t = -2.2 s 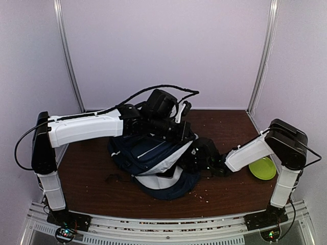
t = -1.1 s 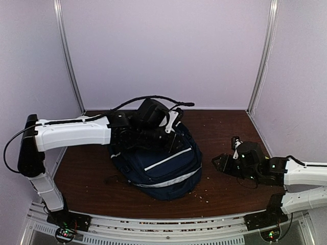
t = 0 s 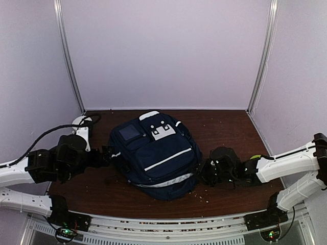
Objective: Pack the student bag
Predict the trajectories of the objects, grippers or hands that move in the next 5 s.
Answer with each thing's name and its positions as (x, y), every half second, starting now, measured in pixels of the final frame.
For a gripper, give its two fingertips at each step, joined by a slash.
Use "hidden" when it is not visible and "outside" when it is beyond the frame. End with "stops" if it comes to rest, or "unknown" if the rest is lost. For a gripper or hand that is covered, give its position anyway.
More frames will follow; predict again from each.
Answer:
navy blue backpack: (156, 155) (158, 155) (162, 155) (163, 155) (163, 155) (163, 155) (163, 154) (166, 151) stops
black smartphone: hidden hidden (174, 165) (175, 165) (176, 165) (176, 165) (177, 164) (183, 158) stops
left gripper: (119, 157)/(119, 152) (131, 160)/(131, 155) (150, 164)/(151, 158) (162, 168)/(164, 162) (165, 169)/(168, 163) (165, 167)/(168, 164) (167, 159)/(169, 156) (179, 152)/(180, 149) (175, 151)/(176, 149) (174, 149)/(175, 147) (173, 150)/(174, 147)
right gripper: (193, 174)/(194, 170) (192, 155)/(192, 153) (197, 143)/(197, 141) (200, 144)/(200, 142) (200, 144)/(200, 142) (201, 145)/(201, 142) (204, 148)/(205, 145) (201, 151)/(204, 146) (207, 148)/(208, 141) (202, 155)/(202, 146) (199, 159)/(198, 151)

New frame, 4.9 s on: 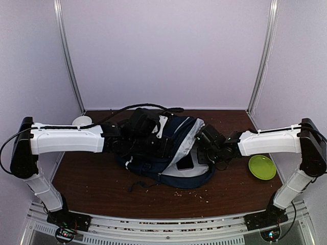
navy blue backpack: (166, 150) (167, 150) (168, 149) (170, 152) (171, 152) (173, 152) (173, 152) (174, 152) (173, 151) stops
left gripper: (173, 150)/(174, 147) (172, 150)/(173, 147) (173, 150)/(174, 147) (178, 154)/(179, 151) (183, 156)/(184, 153) (186, 158)/(187, 156) (188, 159)/(189, 157) (189, 160)/(190, 157) (188, 156)/(189, 153) (181, 149)/(182, 146) (179, 148)/(180, 146)
right gripper: (197, 159)/(197, 150) (203, 157)/(203, 152) (216, 155)/(216, 152) (217, 150)/(217, 145) (198, 151)/(201, 144) (199, 155)/(201, 147) (208, 159)/(208, 151) (212, 159)/(213, 152) (208, 152)/(209, 149) (204, 148)/(205, 146) (205, 156)/(205, 153)

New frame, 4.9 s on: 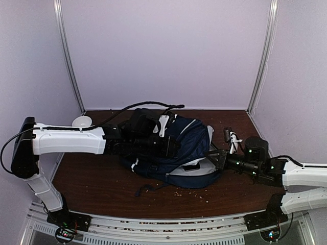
left gripper: (179, 148)/(179, 145) (181, 149)/(182, 146) (184, 149)/(184, 146) (186, 150)/(186, 147) (190, 152)/(190, 150) (192, 154)/(193, 151) (190, 151)/(190, 148) (179, 151)/(180, 148) (172, 158)/(172, 155) (170, 164)/(171, 159) (167, 170)/(169, 163)
right gripper: (205, 156)/(205, 154) (204, 155)/(205, 151) (203, 155)/(204, 149) (202, 154)/(204, 147) (207, 161)/(208, 155) (211, 165)/(212, 160) (210, 158)/(211, 155) (203, 154)/(203, 152) (197, 161)/(198, 159) (206, 153)/(207, 149) (212, 150)/(213, 145)

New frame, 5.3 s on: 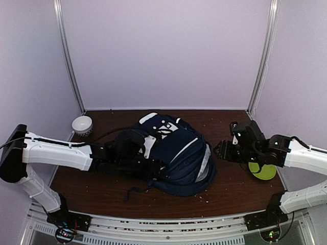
navy blue backpack: (166, 155) (166, 155) (166, 155) (166, 155) (166, 155) (166, 155) (165, 155) (162, 155) (156, 155) (151, 156) (154, 156)
left gripper: (165, 174)/(167, 165) (187, 161)/(193, 153) (188, 166)/(196, 158) (186, 166)/(194, 158) (185, 166)/(193, 159) (185, 166)/(192, 159) (182, 165)/(187, 160) (173, 159)/(175, 157) (158, 149)/(160, 146) (148, 138)/(149, 135) (173, 144)/(175, 141)
right gripper: (214, 152)/(215, 148) (221, 158)/(221, 154) (221, 157)/(222, 153) (209, 152)/(210, 147) (204, 156)/(206, 147) (204, 157)/(204, 151) (208, 160)/(208, 156) (204, 157)/(205, 154) (196, 154)/(196, 151) (200, 144)/(201, 139) (211, 158)/(211, 154)

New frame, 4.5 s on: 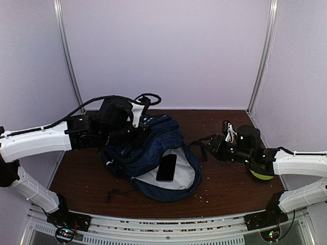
navy blue backpack: (151, 156) (154, 156) (165, 153) (165, 154) (165, 154) (166, 154) (166, 154) (166, 154) (166, 153) (162, 153) (156, 153)
left gripper: (148, 138)/(149, 135) (173, 144)/(175, 141) (187, 136)/(188, 131) (173, 146)/(175, 137) (145, 167)/(147, 160) (150, 176)/(155, 169) (156, 184)/(162, 178) (155, 183)/(160, 178) (154, 180)/(157, 177) (151, 180)/(154, 177) (147, 180)/(150, 177)
right gripper: (200, 144)/(201, 139) (211, 158)/(211, 154) (214, 172)/(215, 168) (211, 171)/(212, 167) (211, 162)/(212, 159) (214, 163)/(214, 160) (216, 164)/(216, 162) (218, 163)/(219, 160) (221, 161)/(221, 158) (212, 159)/(213, 155) (200, 156)/(201, 151)

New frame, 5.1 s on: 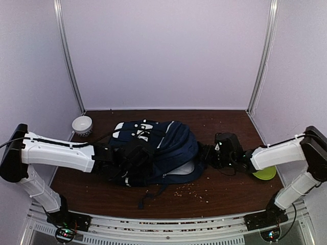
left gripper: (147, 180)/(149, 177) (166, 164)/(167, 161) (166, 164)/(167, 161) (164, 164)/(166, 161) (162, 164)/(163, 161) (159, 164)/(161, 162) (157, 165)/(159, 163) (155, 166)/(157, 164) stops
right gripper: (198, 156)/(199, 151) (198, 170)/(200, 165) (183, 172)/(185, 166) (179, 172)/(180, 165) (179, 173)/(180, 168) (179, 173)/(181, 167) (182, 173)/(184, 167) (181, 175)/(183, 170) (172, 175)/(174, 168) (173, 171)/(174, 166) (174, 172)/(175, 167)

